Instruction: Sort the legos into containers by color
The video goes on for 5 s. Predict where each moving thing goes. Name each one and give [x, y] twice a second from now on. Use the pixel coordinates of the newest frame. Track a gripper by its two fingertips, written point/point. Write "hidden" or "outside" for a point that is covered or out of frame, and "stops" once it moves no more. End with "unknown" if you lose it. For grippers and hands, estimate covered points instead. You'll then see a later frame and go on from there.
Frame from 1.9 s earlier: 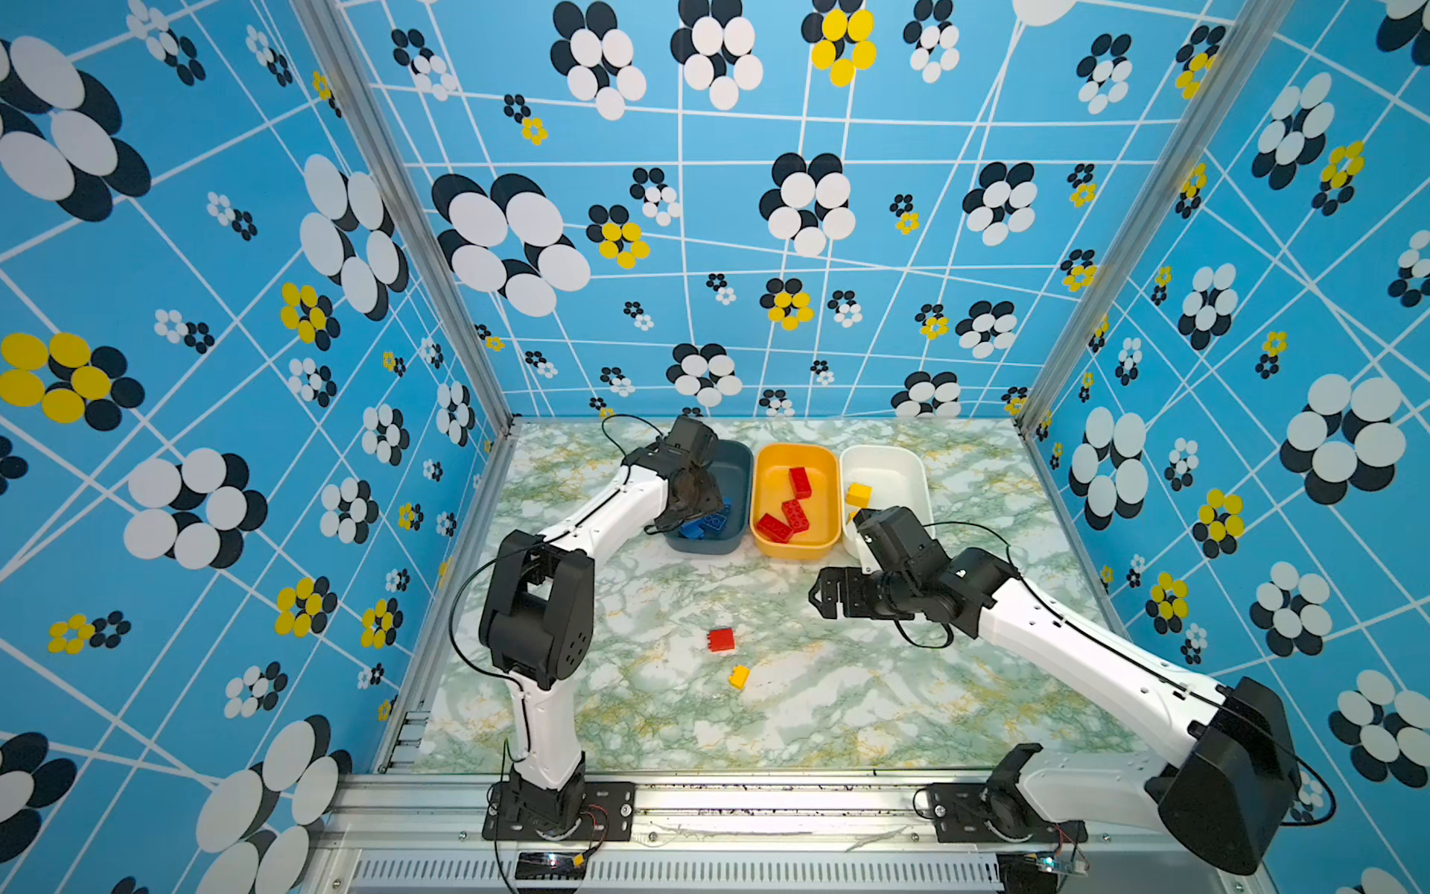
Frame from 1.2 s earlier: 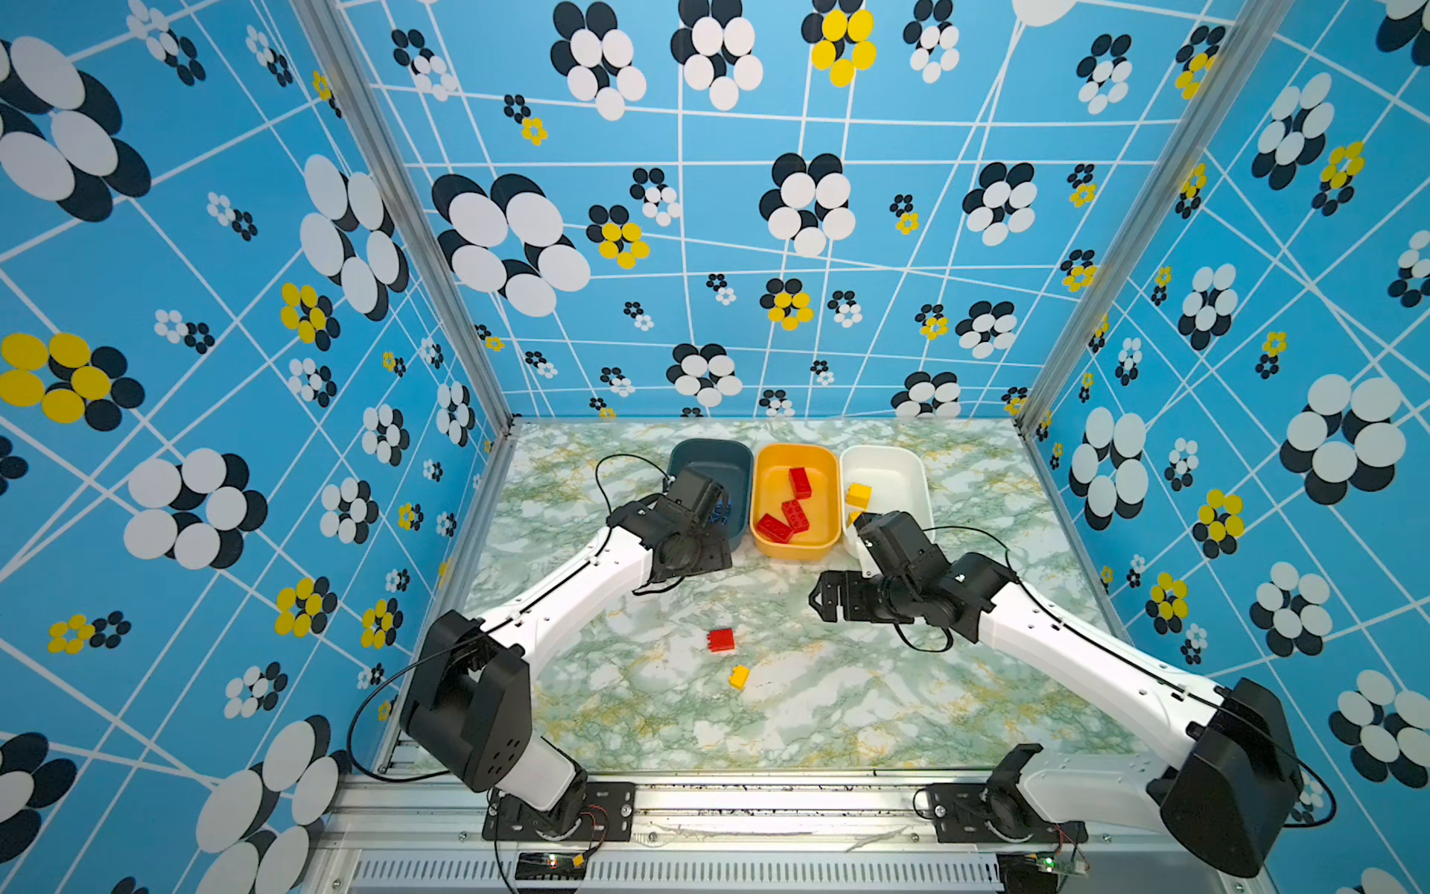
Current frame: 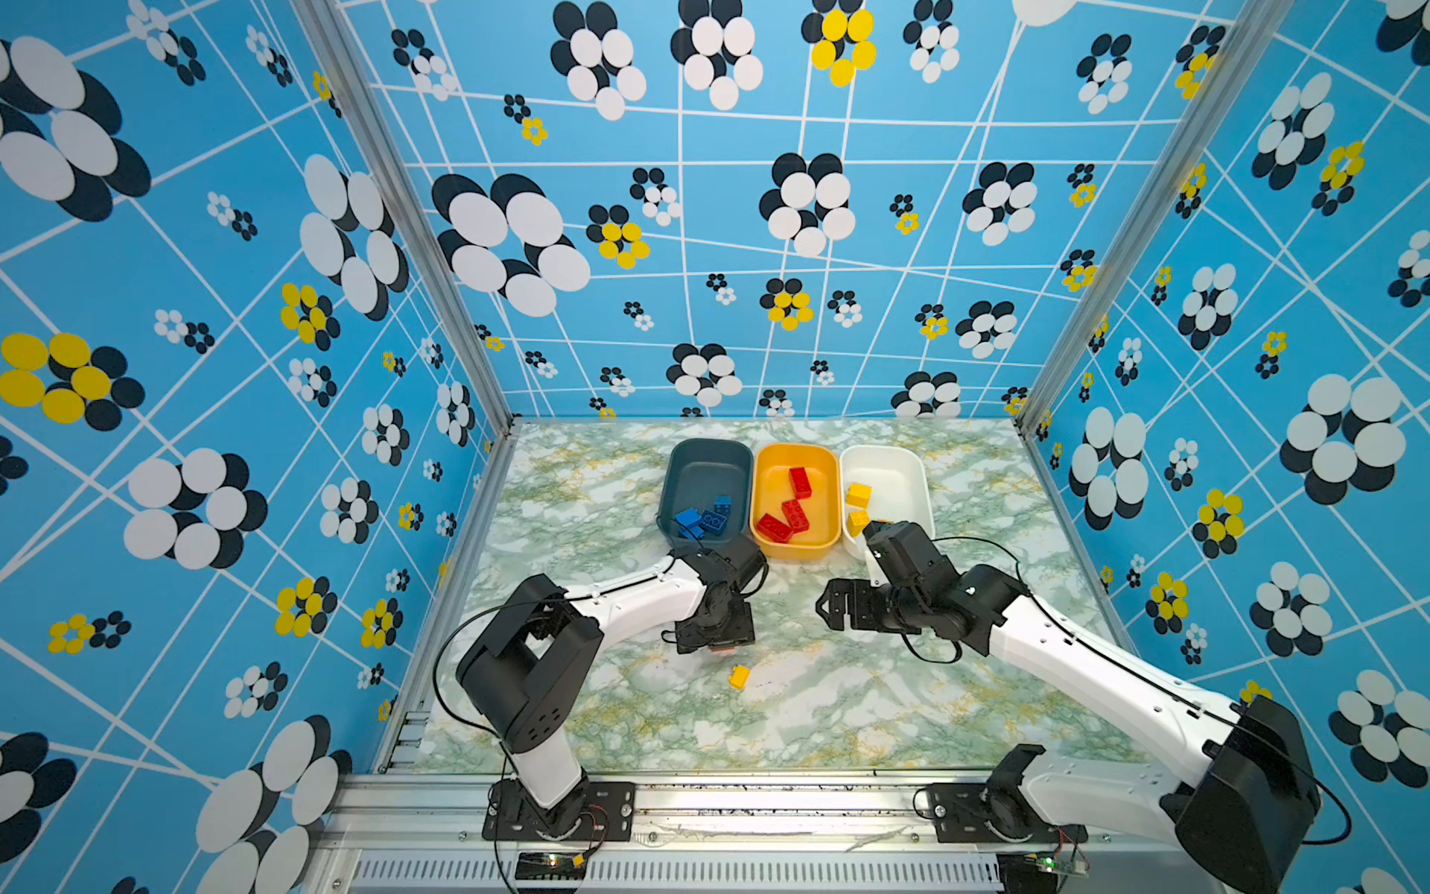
red lego brick: [719, 639] [719, 639] [719, 639] hidden hidden hidden hidden [775, 505] stops
robot's left gripper: [699, 647]/[742, 640] [705, 648]/[736, 642] [709, 647]/[733, 642] [720, 612]/[745, 608] [758, 531]/[784, 529] [780, 496]/[804, 496] [773, 490]/[796, 491] [766, 486]/[797, 487] [761, 500]/[800, 500] [744, 519]/[786, 517] [704, 565]/[749, 558]
robot's right gripper: [818, 607]/[870, 611] [819, 603]/[871, 607] [819, 603]/[871, 607] [823, 608]/[875, 612] [830, 611]/[882, 617] [835, 607]/[887, 614] [841, 610]/[894, 618] [842, 610]/[894, 618] [842, 610]/[894, 618] [828, 630]/[880, 632] [786, 657]/[837, 638]

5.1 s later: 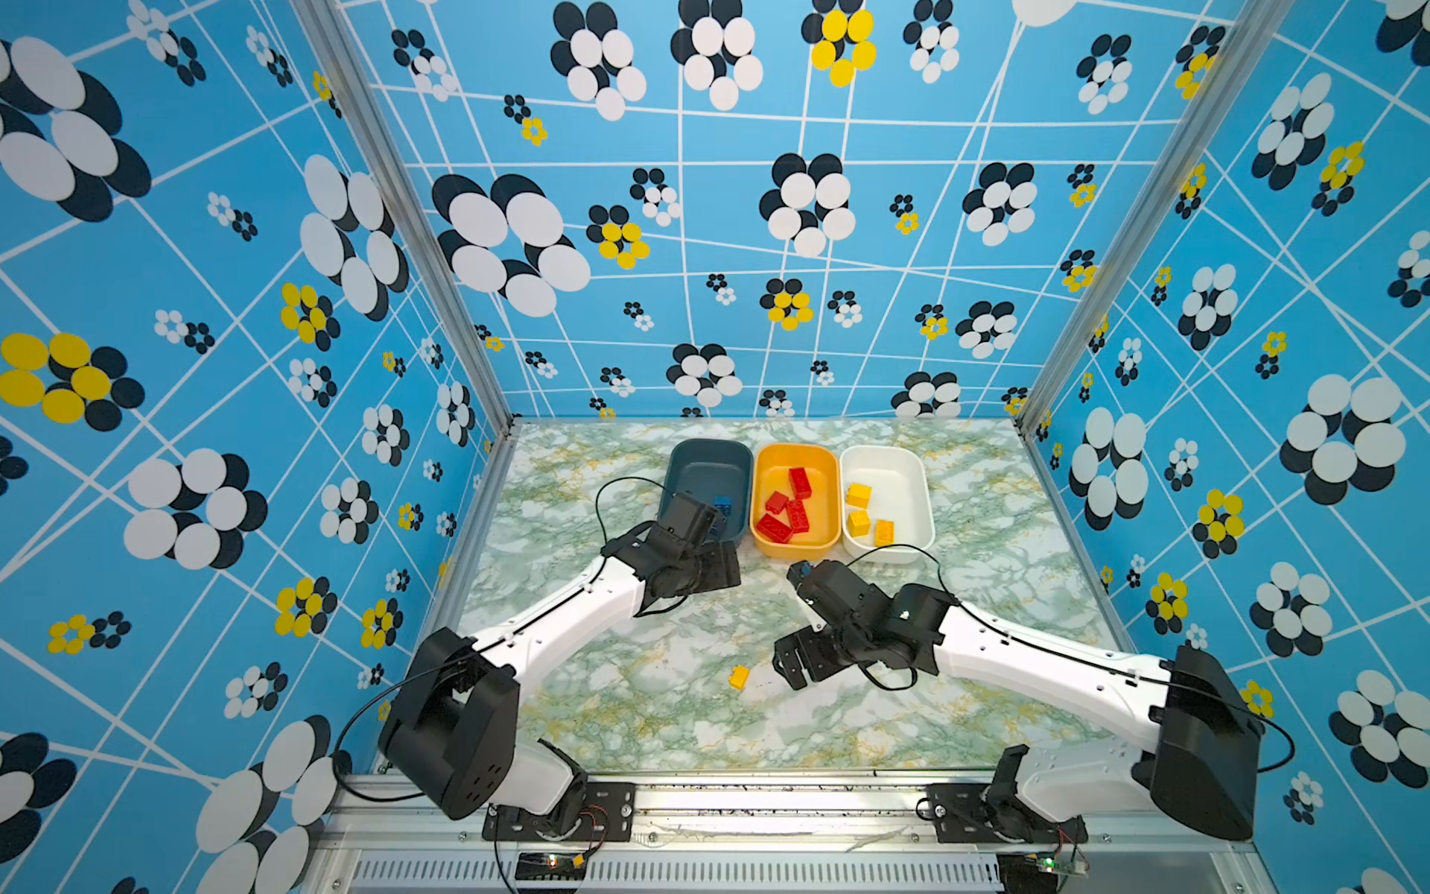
robot's left gripper: [692, 575]/[737, 566] [643, 598]/[686, 579] [628, 611]/[670, 588] [626, 613]/[667, 588] [626, 613]/[666, 588] [626, 614]/[666, 589] [628, 614]/[667, 588] [631, 612]/[671, 586] [639, 613]/[681, 589] stops
robot's right gripper: [776, 665]/[825, 641] [743, 688]/[778, 646] [730, 688]/[753, 652] [736, 693]/[752, 665] [738, 690]/[748, 670] [739, 687]/[748, 671] [743, 669]/[752, 653] [790, 610]/[803, 598] [859, 551]/[876, 546] [872, 520]/[888, 517] [869, 516]/[895, 511]

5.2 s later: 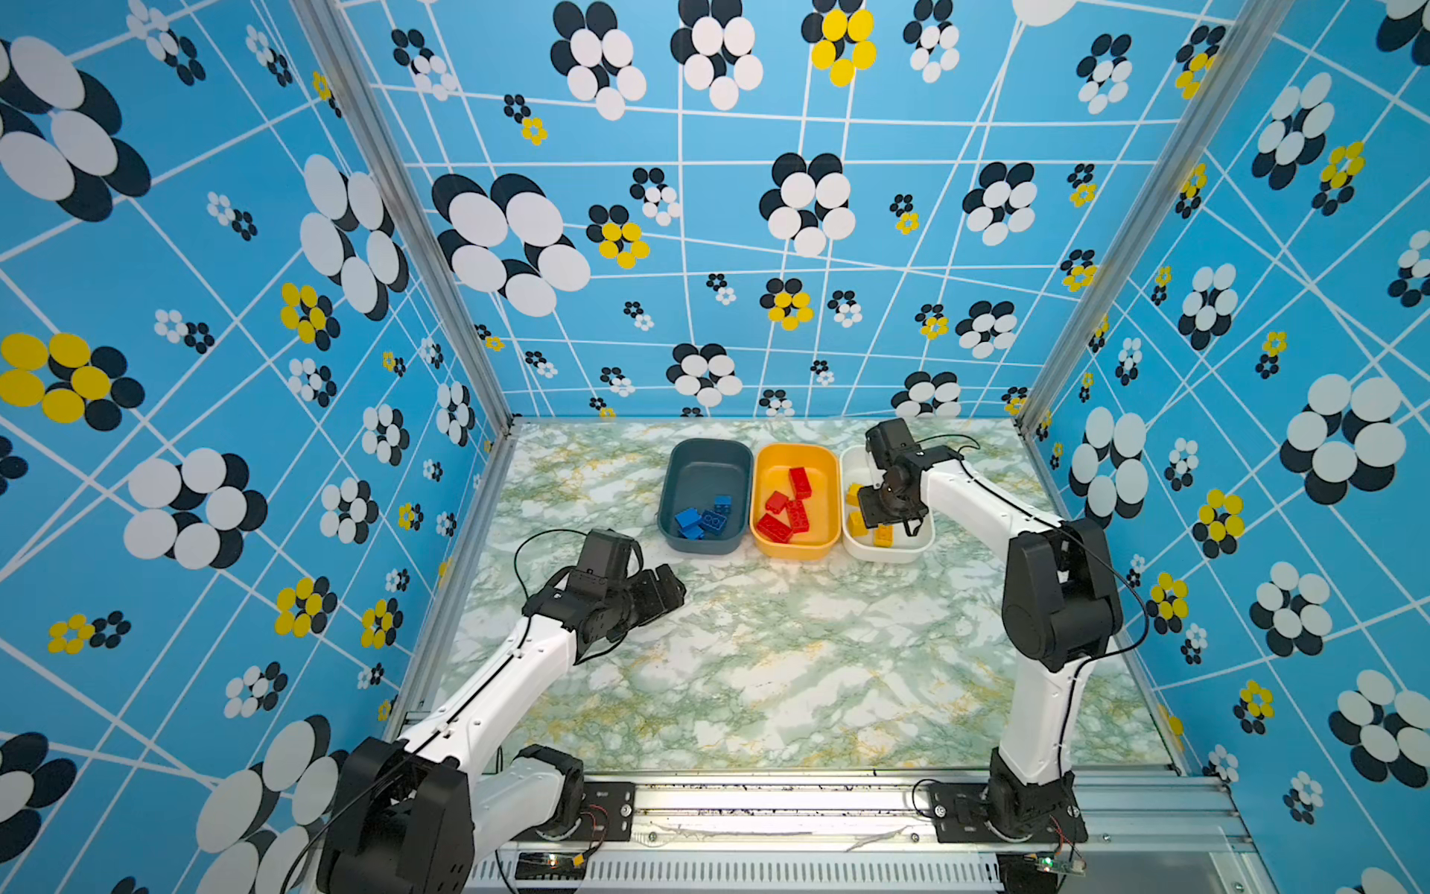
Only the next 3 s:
robot's left gripper: [641, 614]/[684, 590] [626, 597]/[675, 579] [591, 564]/[645, 553] [565, 541]/[619, 533] stops
robot's right gripper: [868, 516]/[896, 511] [872, 522]/[916, 516] [877, 530]/[931, 524] [918, 540]/[974, 543] [935, 534]/[989, 541] stops

